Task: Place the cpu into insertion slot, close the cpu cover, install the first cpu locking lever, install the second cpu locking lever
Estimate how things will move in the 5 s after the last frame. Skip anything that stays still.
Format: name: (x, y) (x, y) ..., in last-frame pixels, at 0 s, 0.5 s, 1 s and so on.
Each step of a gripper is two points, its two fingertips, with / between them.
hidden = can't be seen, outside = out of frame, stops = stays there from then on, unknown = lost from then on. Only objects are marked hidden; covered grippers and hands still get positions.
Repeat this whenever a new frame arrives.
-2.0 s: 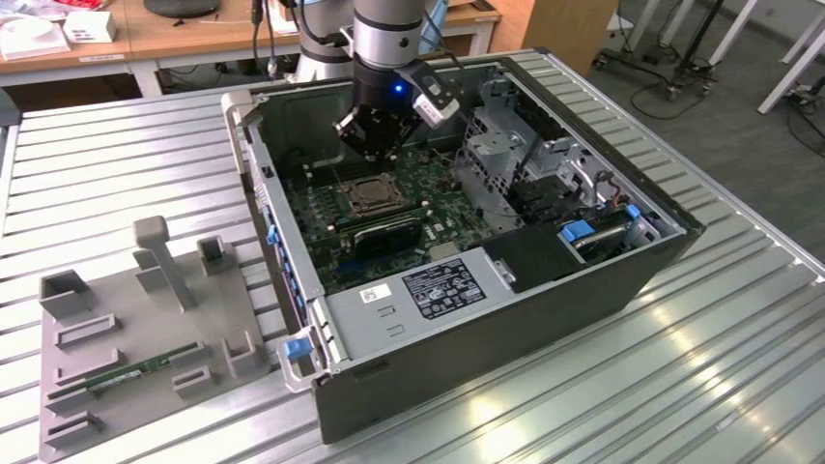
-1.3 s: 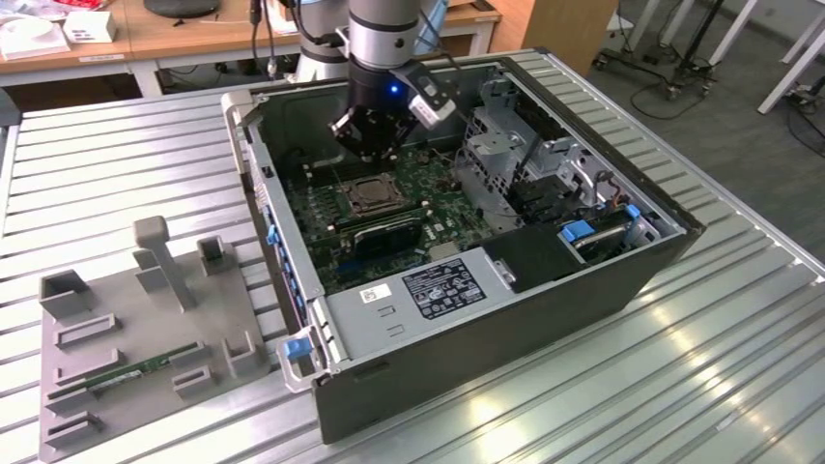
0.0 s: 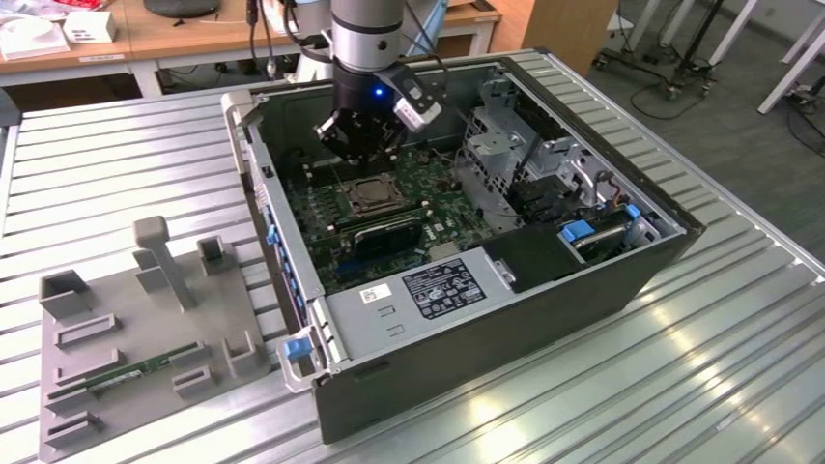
black robot gripper: (361, 165)/(367, 164) (355, 166)/(362, 165) (350, 167)/(356, 165) (345, 167)/(352, 166) (338, 169)/(345, 168) (332, 170)/(339, 169) (330, 171)/(337, 169) (328, 171)/(335, 170) stops

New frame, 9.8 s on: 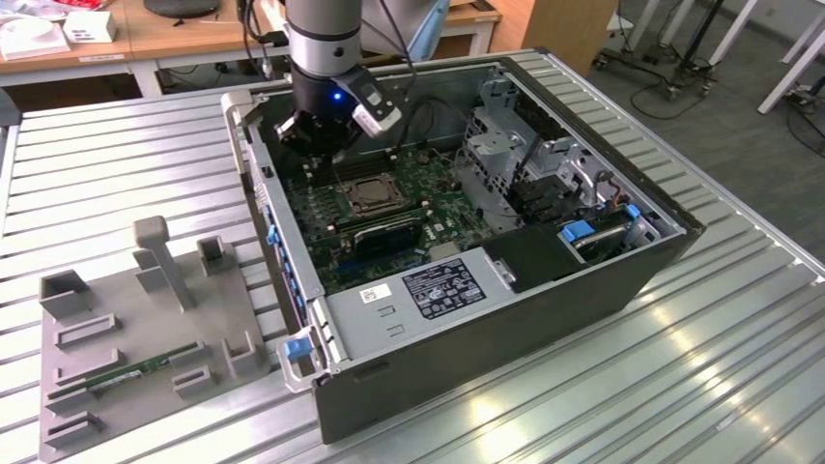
metal cpu locking lever: (336, 171) (335, 172) (335, 173) (335, 173) (335, 173) (335, 172) (336, 171) (337, 169) (342, 169) (350, 168) (358, 168)
black robot gripper: (322, 168)/(329, 166) (319, 168)/(325, 167) (317, 168)/(323, 167) (316, 166)/(322, 165) (315, 166)/(322, 164) (315, 165)/(322, 163) (320, 164)/(326, 163) (324, 163)/(331, 161) (333, 161)/(339, 160) (345, 159)/(351, 158) (356, 158)/(363, 156)

